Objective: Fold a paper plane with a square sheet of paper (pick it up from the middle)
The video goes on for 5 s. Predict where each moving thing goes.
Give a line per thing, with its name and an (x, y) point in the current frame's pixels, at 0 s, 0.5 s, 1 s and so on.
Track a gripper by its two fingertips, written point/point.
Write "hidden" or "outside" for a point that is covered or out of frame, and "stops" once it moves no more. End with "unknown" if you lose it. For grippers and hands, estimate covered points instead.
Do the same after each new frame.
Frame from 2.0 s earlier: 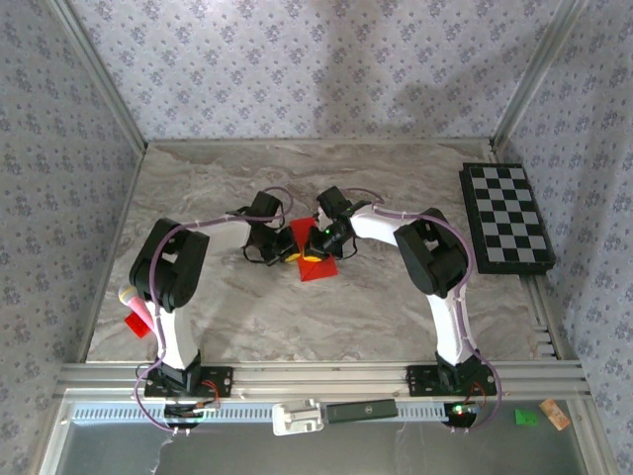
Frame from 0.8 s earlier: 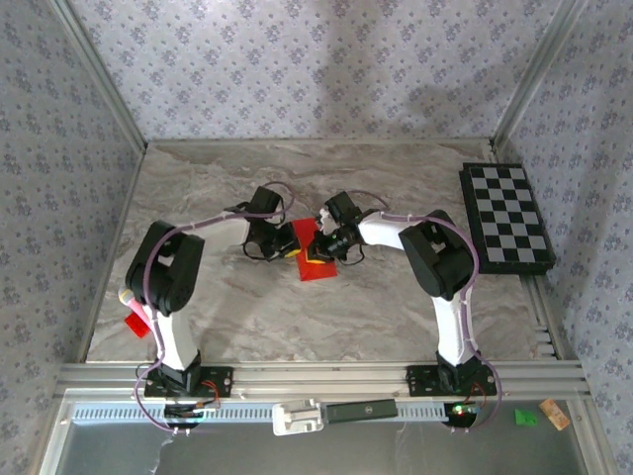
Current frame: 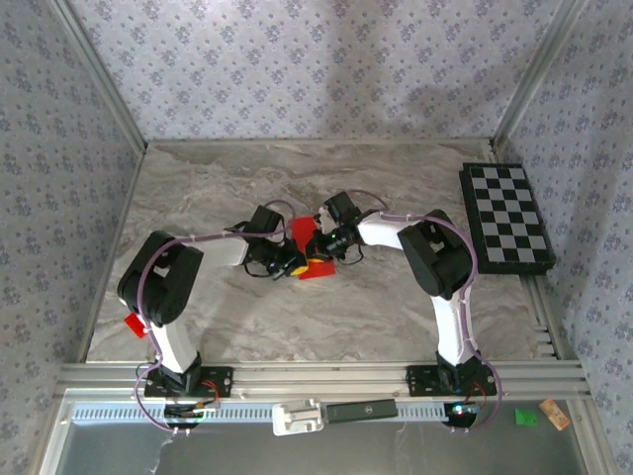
robot's left gripper: (306, 268)/(307, 268) (305, 273)/(305, 273) (297, 285)/(297, 285) (301, 264)/(301, 264) (300, 265)/(300, 265) (300, 265)/(300, 265) (300, 265)/(300, 265) (300, 265)/(300, 265) (299, 266)/(299, 266) (300, 266)/(300, 266) (306, 251)/(307, 250)
robot's right gripper: (308, 258)/(308, 258) (308, 258)/(308, 258) (308, 258)/(308, 258) (306, 252)/(306, 252) (306, 251)/(306, 251) (306, 252)/(306, 252) (309, 253)/(309, 253) (308, 255)/(308, 255) (310, 256)/(311, 256) (335, 237)/(335, 237) (323, 234)/(323, 234)

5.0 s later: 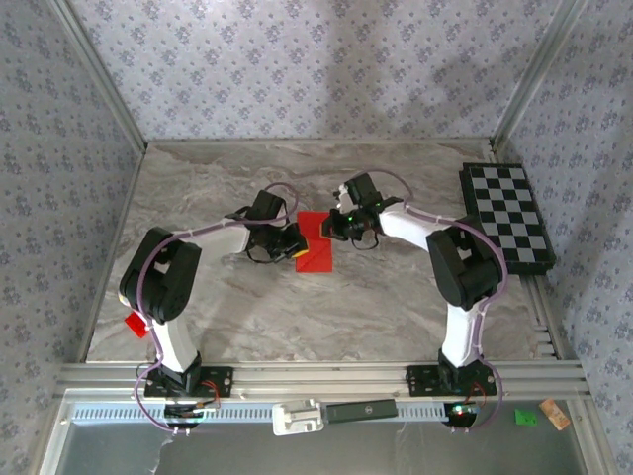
red folded paper: (315, 241) (314, 240) (314, 240) (314, 240) (314, 239) (315, 239) (314, 239) (313, 238) (313, 238) (313, 230) (309, 218)
robot's left gripper: (306, 251)/(307, 250) (313, 256)/(313, 256) (311, 258)/(312, 258) (299, 270)/(301, 268) (305, 244)/(308, 242) (296, 248)/(298, 246) (296, 247)/(296, 247) (296, 248)/(296, 248) (296, 248)/(296, 248) (274, 239)/(285, 228) (283, 234)/(296, 213)
robot's right gripper: (323, 233)/(323, 233) (318, 247)/(318, 247) (318, 246)/(318, 246) (318, 247)/(319, 247) (319, 233)/(324, 235) (322, 235)/(332, 241) (317, 241)/(327, 246) (314, 242)/(321, 247) (309, 237)/(313, 241) (311, 235)/(311, 235) (305, 204)/(305, 204)

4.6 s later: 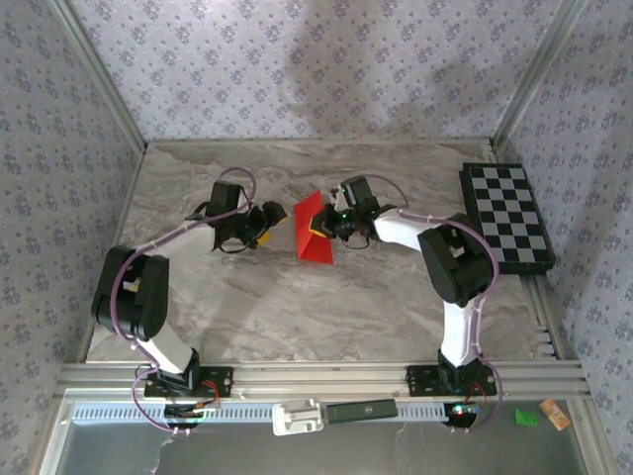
red folded paper: (313, 229) (308, 216) (303, 202) (291, 204) (279, 209) (271, 217) (273, 232) (272, 235) (272, 235) (296, 243) (315, 244)
robot's left gripper: (271, 235)/(286, 218) (287, 229)/(298, 209) (295, 217)/(300, 205) (296, 209)/(297, 207) (280, 218)/(280, 218) (264, 227)/(264, 228) (287, 238)/(300, 237) (238, 229)/(255, 216) (200, 250)/(222, 225) (217, 251)/(239, 228) (259, 256)/(279, 239)
robot's right gripper: (311, 228)/(311, 228) (304, 205)/(304, 205) (305, 201)/(305, 201) (306, 201)/(308, 203) (339, 194)/(351, 204) (356, 202)/(373, 211) (371, 209)/(386, 221) (311, 218)/(326, 226) (268, 236)/(283, 240) (296, 252)/(312, 249) (321, 246)/(334, 245)

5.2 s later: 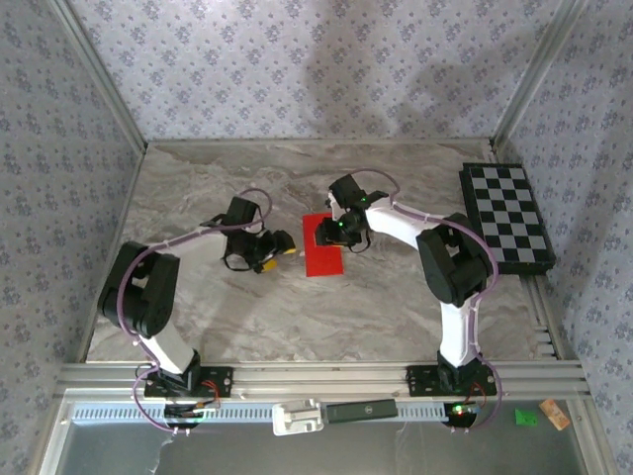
robot's left gripper: (276, 263)/(293, 250) (298, 261)/(304, 256) (304, 262)/(308, 258) (306, 262)/(312, 257) (303, 264)/(310, 260) (309, 268)/(316, 264) (309, 264)/(317, 259) (311, 254)/(318, 249) (313, 254)/(313, 253) stops
robot's right gripper: (320, 243)/(333, 243) (326, 247)/(338, 248) (327, 246)/(338, 249) (328, 246)/(338, 249) (328, 246)/(338, 249) (328, 246)/(338, 249) (328, 246)/(338, 249) (328, 246)/(338, 249) (326, 242)/(339, 246) (331, 239)/(358, 233) (316, 272)/(334, 249)

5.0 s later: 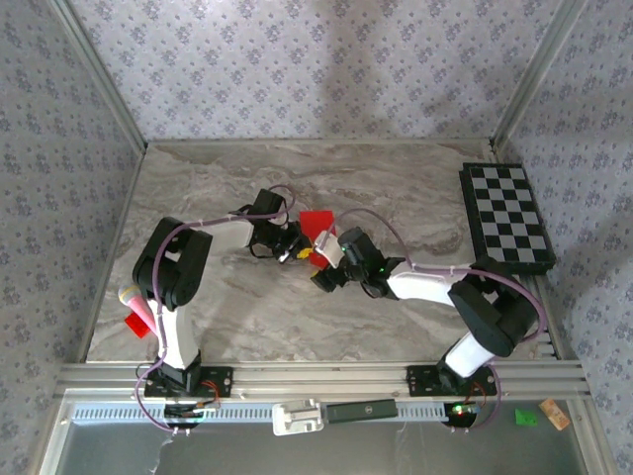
red folded paper: (319, 239) (319, 239) (318, 240) (314, 242) (308, 247) stops
robot's left gripper: (312, 251)/(312, 251) (312, 251)/(312, 251) (312, 252)/(312, 252) (290, 250)/(298, 244) (302, 241)/(308, 238) (301, 248)/(303, 247) (301, 248)/(302, 248) (302, 248)/(302, 248) (304, 243)/(306, 242) (299, 242)/(301, 241) (300, 242)/(300, 242)
robot's right gripper: (316, 272)/(334, 249) (316, 266)/(328, 248) (317, 261)/(322, 253) (317, 265)/(318, 264) (307, 268)/(307, 268) (303, 271)/(303, 271) (311, 265)/(311, 265) (315, 262)/(315, 261) stops

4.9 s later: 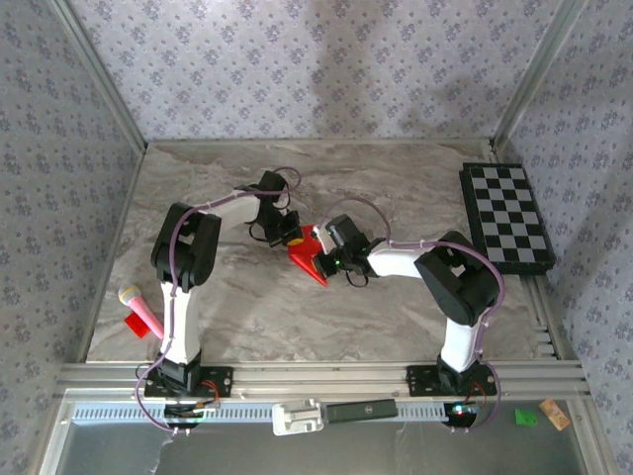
robot's left gripper: (300, 242)/(300, 242) (300, 242)/(300, 242) (300, 242)/(300, 242) (292, 238)/(297, 234) (297, 250)/(300, 248) (304, 253)/(305, 252) (302, 259)/(303, 258) stops

